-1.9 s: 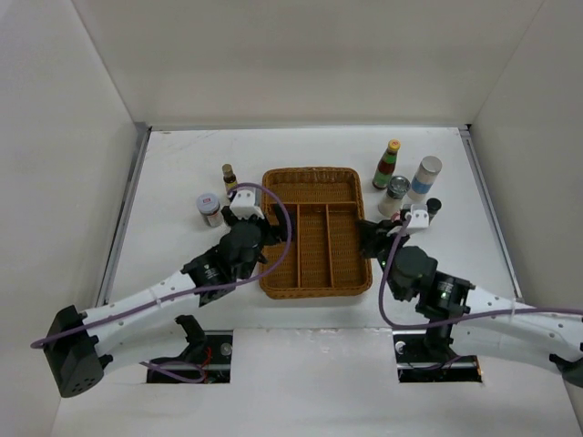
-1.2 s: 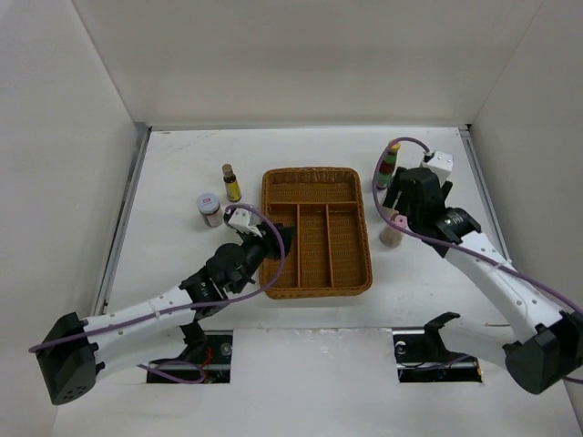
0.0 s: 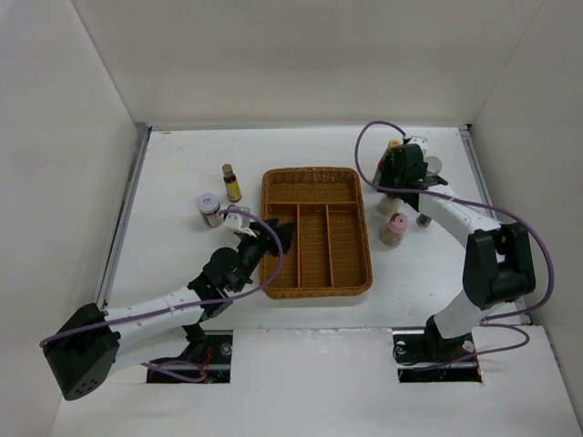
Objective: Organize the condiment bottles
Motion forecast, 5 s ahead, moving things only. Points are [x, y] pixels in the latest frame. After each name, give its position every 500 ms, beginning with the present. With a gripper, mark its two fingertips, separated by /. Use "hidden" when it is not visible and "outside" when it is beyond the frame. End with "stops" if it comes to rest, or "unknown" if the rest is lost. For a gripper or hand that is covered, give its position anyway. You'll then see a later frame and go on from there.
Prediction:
grey-lidded salt grinder: [394, 195] [362, 176] [322, 180] [315, 181] stops
black-capped white bottle: hidden hidden hidden hidden [239, 229] hidden hidden hidden [281, 179] stops
robot's left gripper: [277, 218]/[294, 221] [270, 216]/[286, 218] [257, 213]/[273, 213] [249, 213]/[270, 211] [221, 204]/[254, 196] [216, 223]/[247, 217] [226, 219]/[246, 215] [240, 182]/[263, 179] [266, 172]/[286, 171] [267, 179]/[293, 178] [257, 171]/[291, 166]
robot's right gripper: [386, 185]/[406, 189] [361, 157]/[385, 158] [308, 170]/[329, 167] [299, 174]/[327, 169] [323, 190]/[352, 187] [331, 210]/[342, 209] [326, 212]/[339, 210] [326, 212]/[340, 209] [336, 210]/[350, 208] [342, 205]/[365, 204] [386, 199]/[413, 208]

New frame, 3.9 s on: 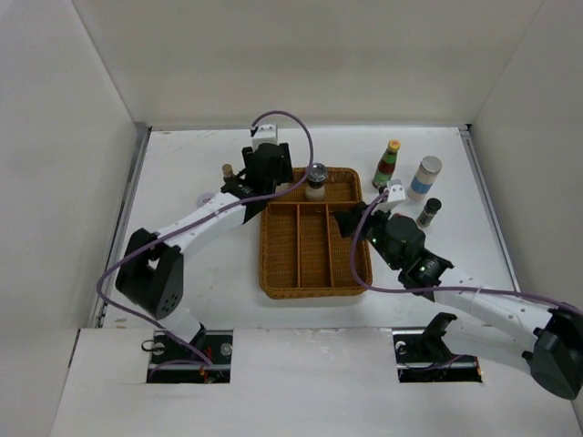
pink-capped spice jar: hidden hidden hidden [393, 229] [391, 230] [390, 232] [388, 230] [374, 208] [339, 177] [336, 183] [336, 183]
robot's left gripper: [264, 167]/[285, 166] [270, 178]/[290, 178] [260, 176]/[294, 173] [267, 199]/[297, 199] [269, 212]/[297, 213] [272, 213]/[300, 215] [272, 214]/[300, 216] [271, 213]/[298, 215] [254, 212]/[282, 210] [253, 213]/[280, 210] [234, 175]/[258, 167]
robot's right gripper: [335, 211]/[349, 208] [338, 208]/[359, 206] [378, 197]/[404, 204] [395, 216]/[422, 225] [386, 209]/[410, 217] [388, 212]/[414, 220] [386, 218]/[407, 224] [381, 202]/[397, 205] [336, 159]/[352, 161] [331, 170]/[351, 171] [357, 174]/[376, 178]

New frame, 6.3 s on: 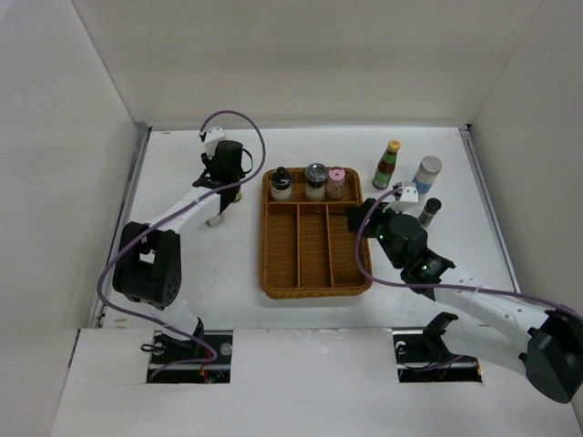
small yellow-label bottle: [231, 183] [246, 181] [271, 194] [284, 212] stops
robot's left gripper: [223, 172]/[232, 169] [227, 162]/[237, 159] [270, 186]/[281, 186] [275, 196]/[285, 196] [268, 196]/[294, 196] [226, 183]/[259, 176] [193, 212]/[220, 200] [196, 213]/[219, 202] [198, 210]/[217, 201] [214, 220]/[237, 215] [267, 237]/[290, 241]

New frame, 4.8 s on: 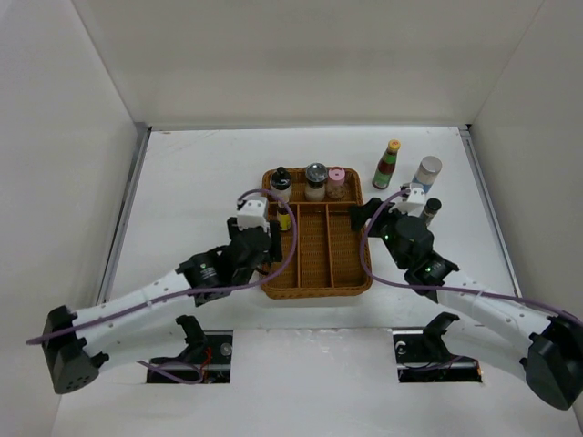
green-label sauce bottle with yellow cap: [386, 166] [386, 166] [386, 166] [386, 166] [386, 166] [386, 166] [377, 173] [359, 185] [336, 195] [313, 205] [314, 208]
robot's left gripper: [255, 235]/[278, 237] [271, 242]/[293, 246] [264, 239]/[296, 243] [238, 205]/[268, 201] [225, 215]/[253, 208] [230, 216]/[257, 208] stops
robot's right gripper: [349, 205]/[371, 207] [352, 204]/[374, 206] [364, 204]/[367, 204] [395, 151]/[415, 158] [386, 149]/[411, 155] [387, 145]/[401, 148] [392, 150]/[404, 152] [357, 159]/[370, 159] [314, 184]/[326, 181] [309, 188]/[321, 185] [303, 188]/[331, 181]

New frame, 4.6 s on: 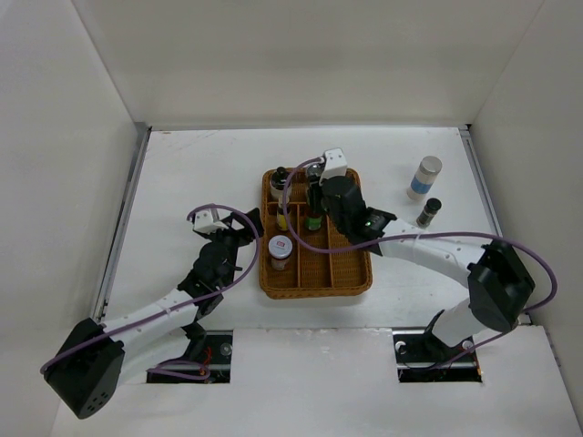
blue-label shaker with silver lid: [424, 178] [424, 178] hidden hidden [422, 178] [387, 204] [335, 243] [320, 256] [314, 261] stops
robot's right gripper: [309, 190]/[321, 187] [304, 183]/[335, 176] [394, 146]/[403, 148] [420, 161]/[449, 172] [421, 160]/[443, 168] [401, 153]/[423, 159] [324, 230]/[346, 222] [305, 242]/[325, 234] [298, 250]/[326, 238] [398, 182]/[424, 193] [429, 195]/[453, 210]

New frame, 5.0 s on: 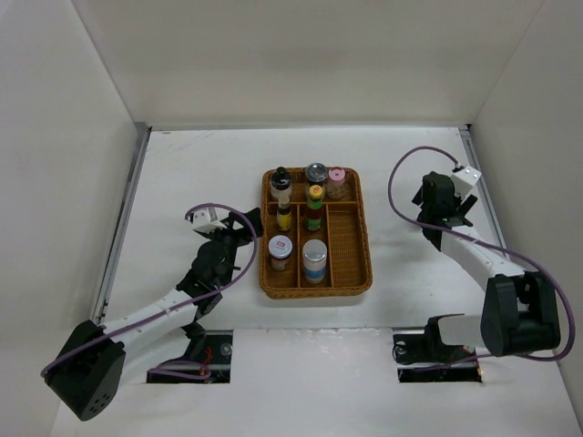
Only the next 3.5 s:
robot's left gripper: [232, 215]/[257, 208] [234, 217]/[259, 210] [234, 217]/[259, 209] [229, 215]/[254, 207] [229, 217]/[254, 208] [225, 218]/[253, 207] [221, 221]/[249, 207] [203, 215]/[232, 196]
robot's right gripper: [429, 195]/[453, 210] [427, 198]/[439, 205] [385, 185]/[400, 188] [339, 203]/[353, 202] [336, 206]/[350, 205] [332, 196]/[363, 196] [386, 193]/[413, 205] [385, 205]/[411, 219]

